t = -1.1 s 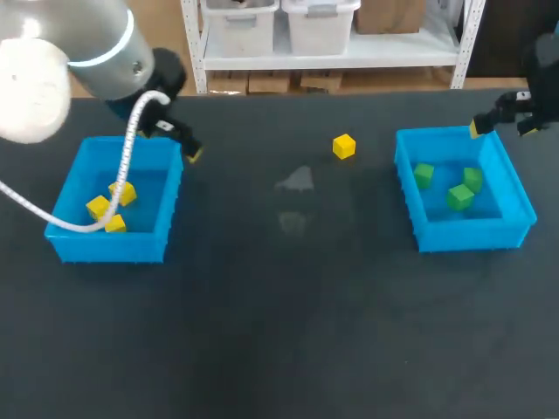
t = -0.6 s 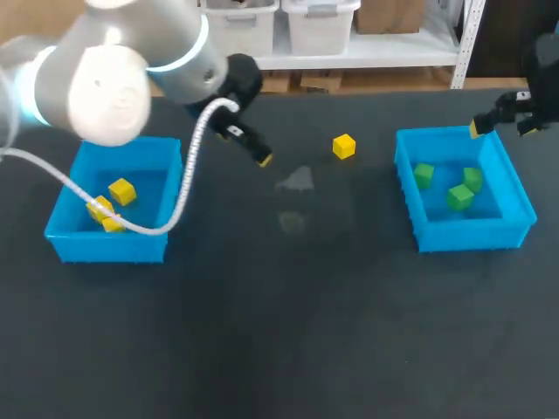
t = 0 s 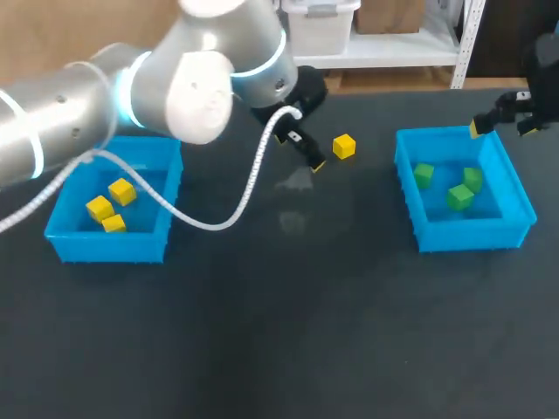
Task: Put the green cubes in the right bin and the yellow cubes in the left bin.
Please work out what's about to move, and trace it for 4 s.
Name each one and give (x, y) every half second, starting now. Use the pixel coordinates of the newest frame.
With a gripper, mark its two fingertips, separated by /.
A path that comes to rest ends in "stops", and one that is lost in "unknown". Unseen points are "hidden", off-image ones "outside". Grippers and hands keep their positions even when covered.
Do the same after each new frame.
yellow cube: (344, 147) (344, 147) (343, 146) (329, 139) (291, 105) (202, 98) (132, 145) (115, 178) (116, 204)
robot's left gripper: (284, 142)/(313, 168) (313, 137)/(341, 163) (330, 131)/(355, 153) (328, 139)/(337, 148) (293, 103)/(304, 111) (180, 76)/(195, 82) (113, 140)/(129, 143) (99, 188)/(116, 189) (100, 199)/(122, 200)

